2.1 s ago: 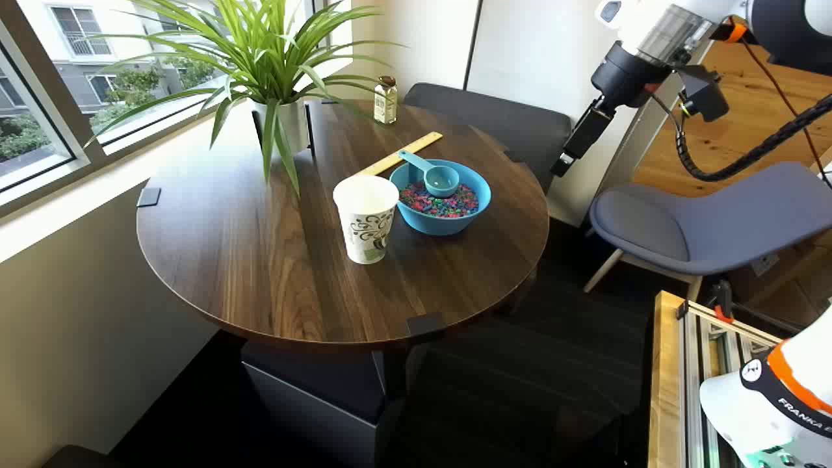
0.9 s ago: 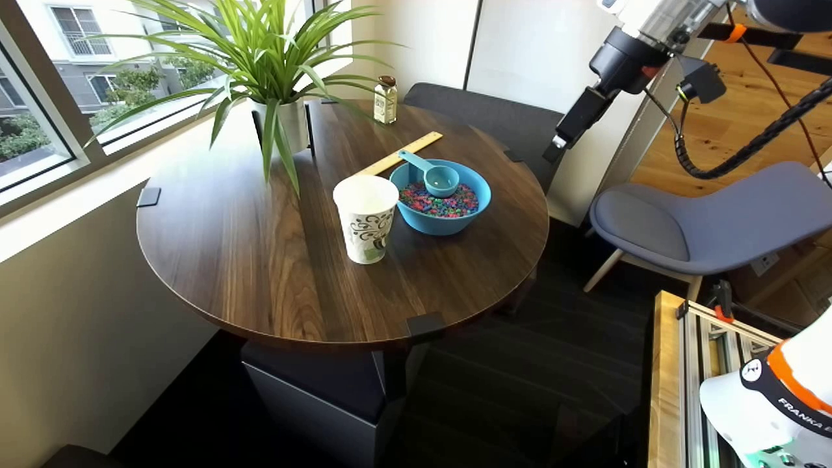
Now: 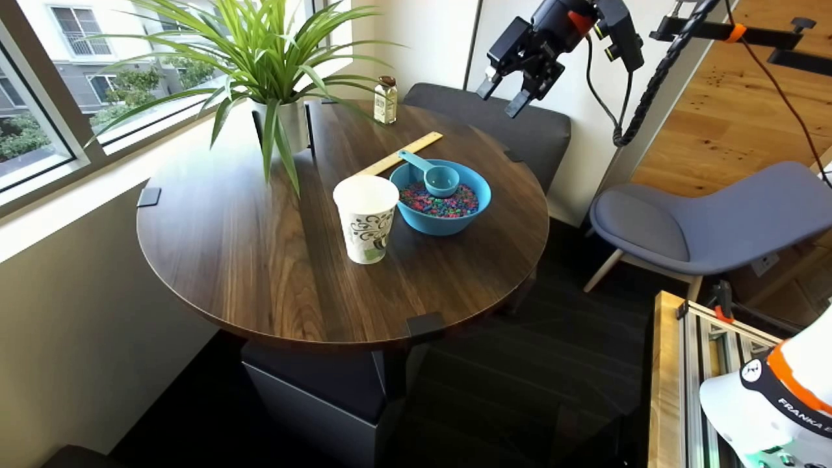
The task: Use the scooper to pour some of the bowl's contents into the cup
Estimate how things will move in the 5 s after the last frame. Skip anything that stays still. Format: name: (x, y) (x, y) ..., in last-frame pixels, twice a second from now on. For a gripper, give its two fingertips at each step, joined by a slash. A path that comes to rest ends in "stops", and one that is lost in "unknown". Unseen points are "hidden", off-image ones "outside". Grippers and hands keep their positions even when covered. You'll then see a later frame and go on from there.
light blue scooper: (433, 175) (433, 175) (433, 175) (433, 175) (433, 175) (433, 175) (434, 174) (437, 168) (437, 158) (430, 146) (447, 135)
gripper: (508, 115)/(482, 100) (465, 102)/(435, 87) (451, 109)/(420, 100) (442, 126)/(411, 125) (415, 139)/(383, 139) (412, 143)/(382, 145) (416, 155)/(392, 160) (408, 164)/(399, 166) (411, 153)/(408, 153) (393, 141)/(391, 140) (412, 95)/(410, 92)

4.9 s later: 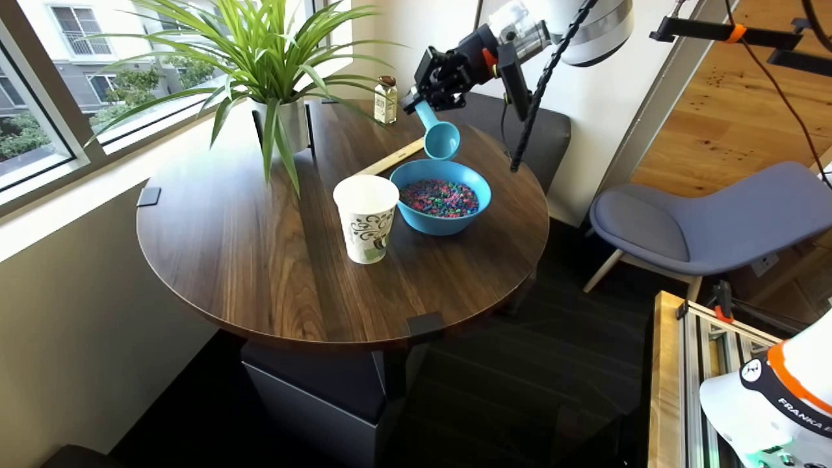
light blue scooper: (435, 131) (477, 144) (473, 146) (468, 134) (461, 125) (456, 131) (446, 141) (435, 151) (439, 167) (446, 178) (451, 187)
blue bowl: (439, 196) (439, 196) (439, 196) (439, 196) (439, 196) (439, 196) (439, 196) (439, 196) (444, 200) (449, 204) (454, 208)
scoopful of colorful beads: (441, 202) (441, 202) (441, 202) (441, 202) (441, 202) (441, 202) (441, 202) (441, 202) (446, 204) (453, 207) (459, 208)
gripper: (404, 113)/(402, 111) (449, 117)/(447, 114) (447, 111)/(445, 109) (445, 102)/(443, 99) (436, 78)/(435, 76) (430, 98)/(429, 97) (423, 99)/(422, 99) (409, 117)/(409, 118) (401, 159)/(400, 160) (408, 161)/(407, 161) (414, 165)/(413, 164)

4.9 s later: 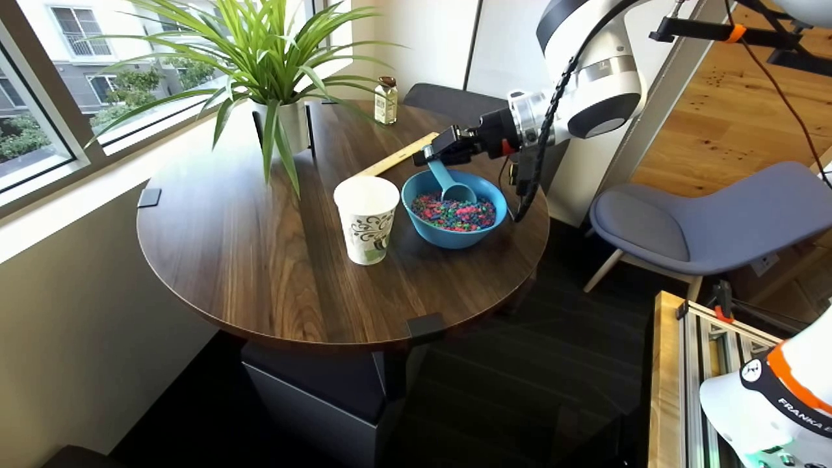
light blue scooper: (451, 189) (453, 179) (458, 151) (461, 124) (448, 130) (436, 134) (426, 122) (416, 114) (404, 106) (392, 105) (382, 118)
scoopful of colorful beads: (459, 209) (459, 197) (463, 165) (467, 135) (454, 144) (441, 152) (428, 139) (415, 131) (401, 126) (389, 127) (381, 142)
gripper: (414, 164)/(413, 163) (415, 158)/(414, 155) (420, 137)/(419, 133) (416, 104)/(416, 99) (394, 96)/(394, 91) (384, 103)/(384, 98) (385, 86)/(385, 81) (380, 81)/(380, 76) (370, 77)/(369, 72) (365, 58)/(365, 53) (353, 71)/(352, 67)

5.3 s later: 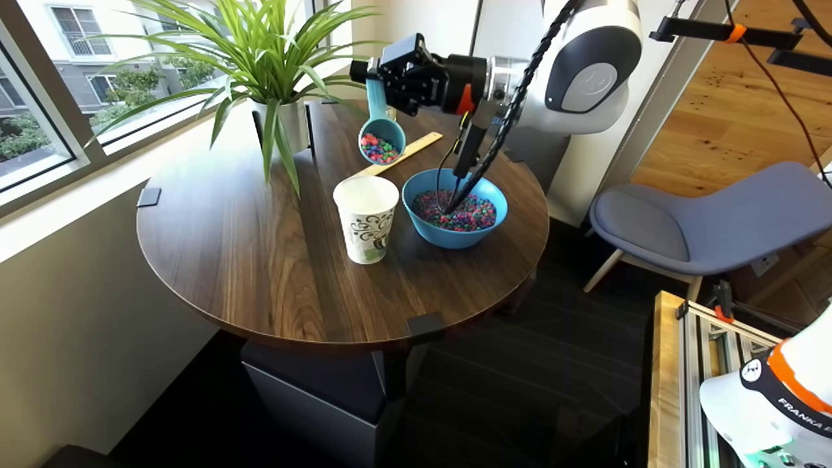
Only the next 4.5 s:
light blue scooper: (380, 125) (375, 135) (369, 146) (359, 152) (357, 154) (352, 161) (351, 158) (374, 122) (407, 75) (446, 105)
scoopful of colorful beads: (378, 149) (375, 159) (370, 172) (363, 179) (360, 182) (357, 195) hidden hidden hidden hidden
gripper: (349, 76)/(348, 73) (342, 82)/(341, 79) (333, 91)/(331, 89) (320, 97)/(319, 96) (317, 103)/(316, 103) (313, 117)/(313, 119) (312, 113)/(312, 116) (319, 88)/(319, 90) (378, 6)/(378, 4) (440, 41)/(439, 39)

